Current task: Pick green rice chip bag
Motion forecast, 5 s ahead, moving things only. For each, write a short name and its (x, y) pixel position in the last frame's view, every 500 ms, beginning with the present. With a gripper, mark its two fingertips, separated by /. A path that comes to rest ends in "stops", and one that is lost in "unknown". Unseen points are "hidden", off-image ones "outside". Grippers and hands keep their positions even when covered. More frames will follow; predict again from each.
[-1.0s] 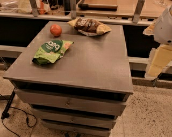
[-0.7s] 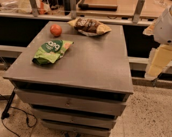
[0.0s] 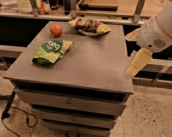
robot gripper: (126, 77)/(126, 38) (105, 78)/(110, 41) (91, 79)/(101, 44) (91, 79)/(101, 43) (83, 77)/(93, 43) (73, 74)/(83, 44) (66, 73)/(77, 45) (62, 73)/(74, 46) (57, 72)/(70, 45) (52, 70)/(66, 43) (48, 70)/(62, 42)

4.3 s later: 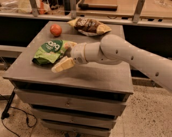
green rice chip bag: (52, 52) (52, 52) (52, 52) (51, 51) (49, 51) (48, 50) (48, 50) (48, 49) (46, 48) (43, 46) (41, 43)
robot gripper: (53, 70)/(67, 43) (50, 70)/(63, 42) (46, 70)/(59, 42) (43, 68)/(54, 42) (41, 63)/(49, 46) (40, 58)/(45, 48) (41, 57)/(45, 49) (42, 55)/(45, 49) (41, 51)/(44, 46) (39, 45)/(41, 41) (37, 40)/(39, 37)

